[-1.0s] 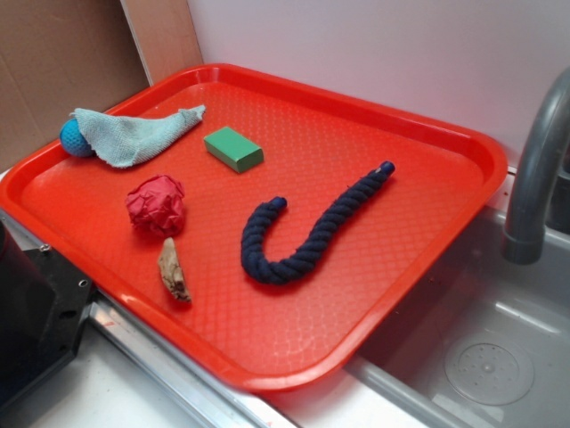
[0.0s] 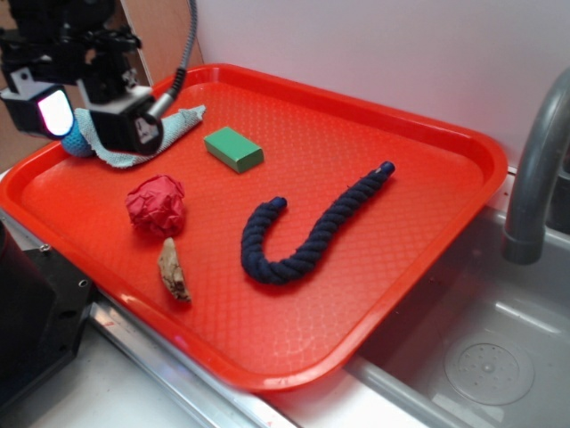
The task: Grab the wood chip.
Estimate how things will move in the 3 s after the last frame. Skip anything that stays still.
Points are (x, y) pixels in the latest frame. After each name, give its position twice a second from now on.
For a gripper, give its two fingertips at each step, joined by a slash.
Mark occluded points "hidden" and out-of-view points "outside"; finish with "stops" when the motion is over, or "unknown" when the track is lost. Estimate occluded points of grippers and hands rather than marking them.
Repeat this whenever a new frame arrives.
brown wood chip: (174, 271) (174, 271) (174, 271) (172, 275) (170, 273) (162, 234) (149, 142)
crumpled red paper ball: (156, 206) (156, 206) (156, 206) hidden hidden hidden (183, 199)
robot's right gripper: (71, 120)/(143, 127) (73, 121)/(145, 128) (122, 179)/(191, 196) (139, 240)/(205, 261) (168, 261)/(219, 282) (174, 234)/(202, 247) (143, 44)/(171, 52)

